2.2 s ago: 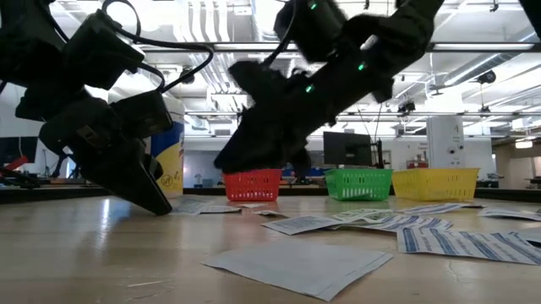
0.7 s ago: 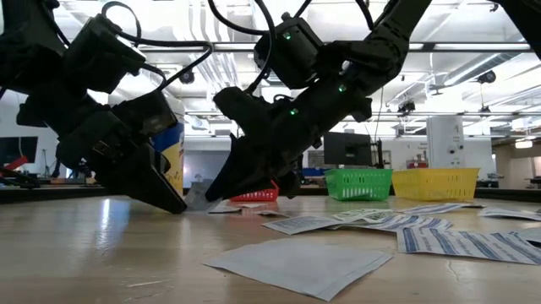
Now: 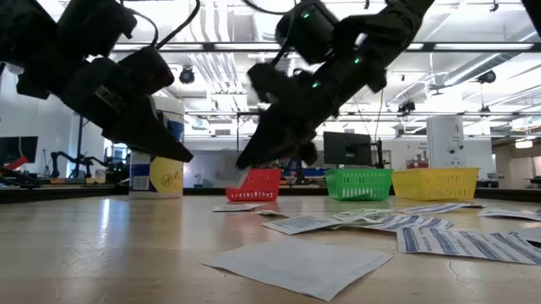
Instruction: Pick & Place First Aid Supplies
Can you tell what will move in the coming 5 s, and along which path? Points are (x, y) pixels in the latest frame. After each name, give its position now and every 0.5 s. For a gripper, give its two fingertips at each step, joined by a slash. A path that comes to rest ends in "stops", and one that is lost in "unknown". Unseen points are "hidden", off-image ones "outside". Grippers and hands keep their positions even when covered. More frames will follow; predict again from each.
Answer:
small white sachet: (232, 173) (277, 143) (301, 131) (323, 143) (346, 156) (358, 166) (362, 177) hidden hidden hidden hidden
robot's left gripper: (189, 156)/(187, 153) (189, 153)/(187, 150) (188, 154)/(186, 152) (186, 157)/(184, 154) (185, 158)/(183, 156) (185, 158)/(183, 156) (185, 158)/(183, 156) (182, 158)/(180, 155) (200, 173)/(198, 170) (212, 187)/(212, 186) (217, 195)/(218, 195)
robot's right gripper: (239, 166)/(239, 166) (285, 138)/(285, 138) (308, 129)/(308, 129) (327, 144)/(327, 144) (349, 151)/(349, 151) (368, 168)/(368, 168) (369, 169)/(369, 169) (355, 157)/(361, 160) (345, 138)/(350, 142) (330, 109)/(333, 114) (309, 108)/(311, 113)

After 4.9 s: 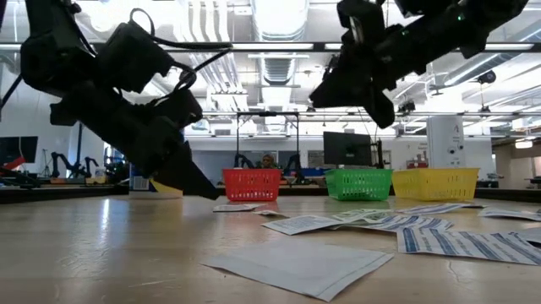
small printed white sachet: (233, 208) (233, 208) (233, 208) (233, 208) (233, 208) (233, 208) (235, 207) (238, 207) (241, 203) (244, 197) (278, 177)
robot's left gripper: (216, 193)/(216, 192) (213, 201)/(214, 201) (209, 207)/(211, 207) (208, 209)/(210, 209) (207, 212)/(209, 211) (207, 213)/(209, 211) (202, 229)/(204, 229) (208, 235)/(210, 235) (212, 233)/(213, 232) (220, 183)/(221, 181) (206, 172)/(206, 170)
robot's right gripper: (311, 100)/(313, 105) (294, 123)/(296, 127) (274, 132)/(274, 133) (273, 163)/(268, 158) (254, 189)/(248, 181) (256, 207)/(249, 198) (259, 210)/(253, 201) (259, 214)/(254, 207) (258, 209)/(258, 209) (261, 191)/(261, 191) (287, 137)/(287, 137)

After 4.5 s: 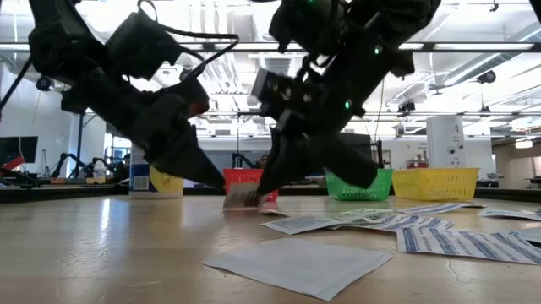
small printed white sachet: (244, 197) (278, 177) (313, 157) (341, 145) (347, 165) (353, 172) hidden hidden hidden hidden hidden
robot's left gripper: (220, 183)/(221, 181) (206, 172)/(206, 170) stops
robot's right gripper: (261, 191)/(261, 191) (287, 137)/(287, 137) (318, 131)/(318, 131) (345, 142)/(345, 142) (353, 162)/(353, 162) (361, 164)/(361, 164) (360, 165)/(362, 164) (347, 153)/(353, 153) (347, 133)/(351, 135) (362, 121)/(363, 124) (384, 145)/(381, 147)

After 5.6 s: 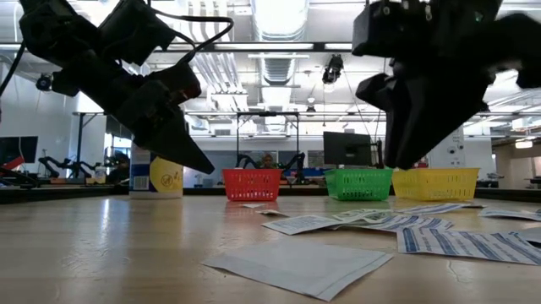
green-printed bandage packet: (362, 215) (362, 215) (358, 215) (353, 209) (352, 205) (336, 214) (334, 214) (330, 214) (324, 214) (323, 214) (319, 214)
white packet with blue text: (303, 224) (303, 224) (300, 222) (292, 221) (289, 221) stops
blue-striped packet: (401, 223) (401, 223) (397, 223) (389, 223) (385, 223) (380, 222) stops
robot's left gripper: (210, 167)/(210, 165) (210, 166)/(210, 165) (210, 166)/(210, 165) (210, 167)/(210, 165) (210, 167)/(210, 165) (208, 166)/(208, 164) (216, 147)/(214, 143) (226, 166)/(224, 163) (231, 172)/(230, 170) (234, 168)/(233, 165) (236, 158)/(233, 154)
robot's right gripper: (402, 168)/(393, 167) (404, 210)/(388, 203) (392, 219)/(381, 213) (386, 220)/(383, 218) (384, 217)/(384, 217) (348, 200)/(348, 200) (350, 203)/(350, 203) (357, 211)/(357, 211) (329, 204)/(329, 204) (323, 191)/(323, 191) (346, 211)/(346, 211)

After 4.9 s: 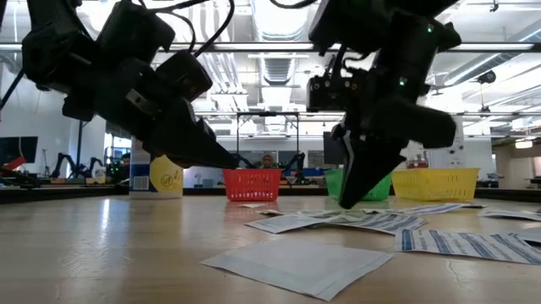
green-printed bandage packet: (323, 214) (296, 213) (281, 213) (274, 213) (275, 212) stops
robot's left gripper: (234, 161)/(231, 158) (254, 169)/(251, 166) (264, 181)/(262, 179) (258, 190)/(256, 188) (249, 209)/(247, 208) (245, 217)/(244, 216) stops
robot's right gripper: (346, 207)/(346, 207) (318, 222)/(318, 222) (306, 219)/(306, 219) (298, 214)/(298, 214) (297, 212)/(297, 212) (291, 178)/(291, 178) (304, 184)/(302, 184) (313, 219)/(304, 211) (300, 206)/(293, 199) (314, 209)/(306, 201) (311, 208)/(304, 199)

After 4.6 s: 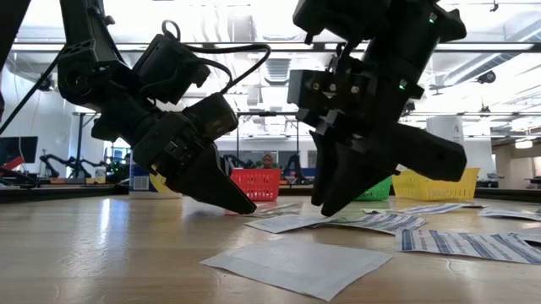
green-printed bandage packet: (276, 209) (276, 209) (276, 209) (275, 209) (274, 208) (283, 199) (315, 177) (348, 158) (367, 131) (376, 99) (402, 106)
robot's left gripper: (244, 219)/(242, 218) (244, 219)/(242, 218) (244, 219)/(243, 218) (245, 217)/(244, 215) (246, 206)/(245, 204) (246, 169)/(245, 167) (227, 165)/(226, 163) (220, 173)/(218, 172) stops
robot's right gripper: (326, 213)/(318, 205) (307, 207)/(299, 198) (301, 214)/(297, 207) (297, 210)/(297, 209) (297, 209)/(297, 209) (308, 198)/(308, 198) (336, 176)/(336, 176) (364, 157)/(364, 157) (385, 136)/(385, 136) (386, 95)/(386, 95) (413, 107)/(413, 107)

